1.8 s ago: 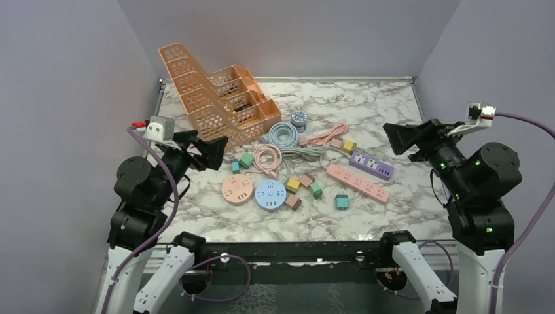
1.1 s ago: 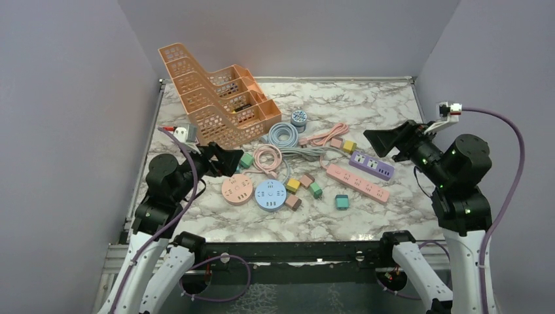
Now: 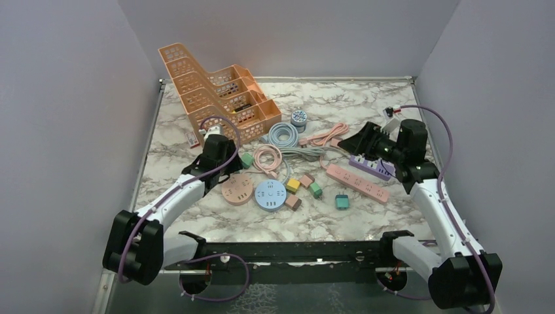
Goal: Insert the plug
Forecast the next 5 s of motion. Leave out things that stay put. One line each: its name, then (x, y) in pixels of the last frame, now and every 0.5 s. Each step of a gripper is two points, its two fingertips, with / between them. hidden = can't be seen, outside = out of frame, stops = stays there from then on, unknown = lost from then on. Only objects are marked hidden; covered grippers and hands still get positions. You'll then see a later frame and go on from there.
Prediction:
teal plug adapter: hidden hidden hidden (259, 124) (293, 107) (290, 117) (287, 127) (288, 139) (290, 144) (292, 134) (292, 123)
robot's left gripper: (228, 164)/(241, 161) (230, 164)/(239, 162) (231, 156)/(238, 154) (253, 120)/(258, 117) (288, 103)/(291, 100) (291, 100)/(293, 96) (270, 109)/(278, 99) (273, 132)/(279, 135) (285, 149)/(287, 149) (287, 141)/(289, 141) (288, 128)/(290, 127)
robot's right gripper: (340, 143)/(351, 146) (347, 134)/(359, 136) (346, 133)/(358, 135) (320, 129)/(328, 133) (297, 112)/(298, 118) (295, 103)/(295, 107) (291, 116)/(291, 117) (292, 138)/(292, 135) (291, 147)/(291, 144) (291, 144)/(293, 143) (293, 124)/(294, 126)

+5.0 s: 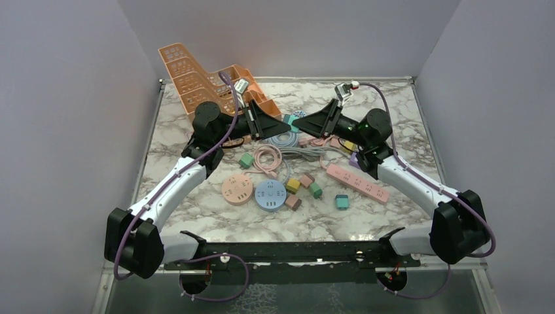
teal plug adapter: (292, 123) (292, 122) (289, 122) (289, 142) (288, 177) (280, 186) (281, 190) stops
robot's left gripper: (289, 127)/(290, 126) (289, 126)/(290, 124) (287, 128)/(289, 125) (260, 151)/(270, 148) (231, 162)/(248, 160) (225, 167)/(243, 165) stops
robot's right gripper: (294, 121)/(294, 123) (291, 118)/(290, 120) (289, 121)/(289, 123) (293, 142)/(297, 144) (285, 182)/(291, 182) (277, 182)/(284, 182) (280, 189)/(287, 188) (279, 189)/(286, 189) (279, 188)/(286, 187) (278, 190)/(285, 189) (278, 193)/(285, 192)

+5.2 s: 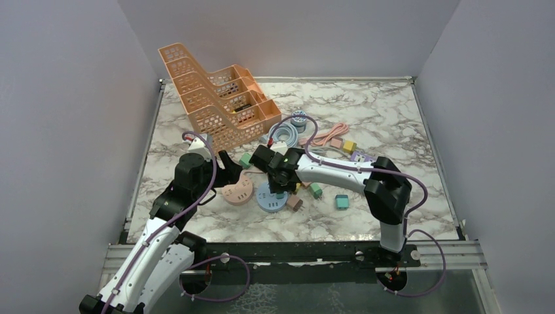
green plug adapter: (316, 189) (316, 189) (316, 189) (316, 189) (310, 188) (279, 182) (272, 193) stops
robot's left gripper: (223, 168)/(241, 167) (223, 169)/(242, 167) (226, 170)/(244, 169) (233, 170)/(251, 169) (239, 169)/(255, 168) (256, 163)/(268, 169) (266, 175)/(271, 185) (267, 183)/(271, 192) (269, 191)/(270, 194) stops
robot's right gripper: (277, 194)/(284, 192) (267, 188)/(282, 185) (294, 182)/(311, 181) (311, 189)/(324, 186) (310, 188)/(317, 185) (279, 186)/(282, 181) (274, 195)/(272, 190) (273, 194)/(272, 189) (272, 192)/(271, 188) (276, 198)/(274, 188) (274, 193)/(273, 189)

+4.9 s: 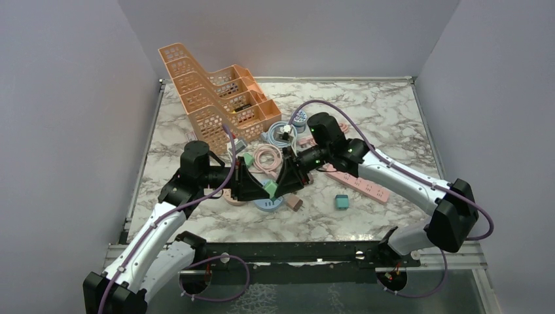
green plug adapter: (271, 188) (272, 192) (273, 194) (270, 192) (258, 188) (258, 186) (258, 193) (260, 194) (260, 193) hidden hidden
robot's left gripper: (269, 191)/(270, 194) (270, 188)/(272, 191) (271, 189)/(273, 192) (272, 192)/(273, 195) (255, 182)/(260, 183) (254, 183)/(261, 182) (254, 191)/(261, 190) stops
robot's right gripper: (274, 193)/(274, 190) (274, 197)/(273, 193) (274, 198)/(273, 194) (273, 198)/(272, 193) (286, 180)/(297, 171) (315, 162)/(330, 164) (322, 163)/(338, 165) stops

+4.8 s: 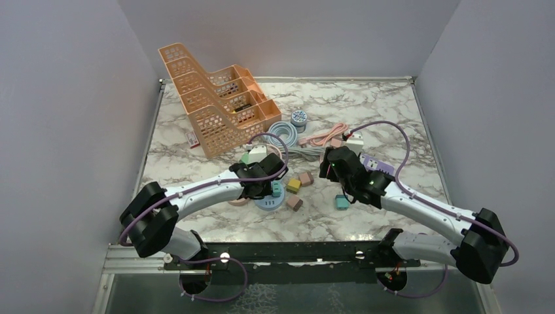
robot's left gripper: (258, 193)/(264, 192) (258, 192)/(265, 191) (261, 190)/(268, 190) (260, 191)/(273, 191) (252, 172)/(269, 170) (249, 166)/(268, 164) (250, 168)/(270, 165) (257, 167)/(277, 163) (272, 155)/(288, 146) (283, 151)/(290, 147) (286, 156)/(290, 154)
robot's right gripper: (322, 164)/(338, 166) (322, 165)/(338, 166) (324, 165)/(340, 166) (319, 168)/(335, 168) (304, 173)/(321, 171) (299, 175)/(317, 173) (303, 178)/(315, 175) (299, 162)/(311, 161) (285, 156)/(295, 154) stops

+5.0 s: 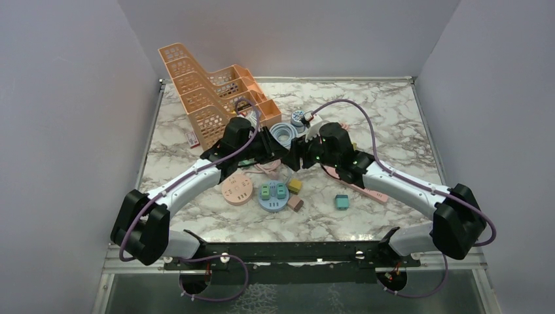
pink plug adapter: hidden hidden (290, 159) (293, 150) (292, 141) (291, 128) (290, 130) hidden hidden (229, 189) (230, 191)
robot's left gripper: (286, 155)/(290, 153) (284, 160)/(288, 159) (289, 150)/(292, 150) (293, 142)/(295, 144) (291, 135)/(296, 137) (290, 132)/(295, 131) (291, 129)/(294, 128) (265, 150)/(270, 149) (231, 174)/(238, 171) (228, 185)/(234, 182) (226, 191)/(232, 187)
robot's right gripper: (282, 159)/(294, 152) (286, 157)/(302, 148) (299, 147)/(305, 141) (300, 148)/(299, 143) (296, 138)/(296, 137) (298, 127)/(298, 126) (297, 130)/(297, 128) (300, 135)/(307, 133) (303, 143)/(313, 144) (306, 145)/(318, 147) (306, 148)/(318, 150)

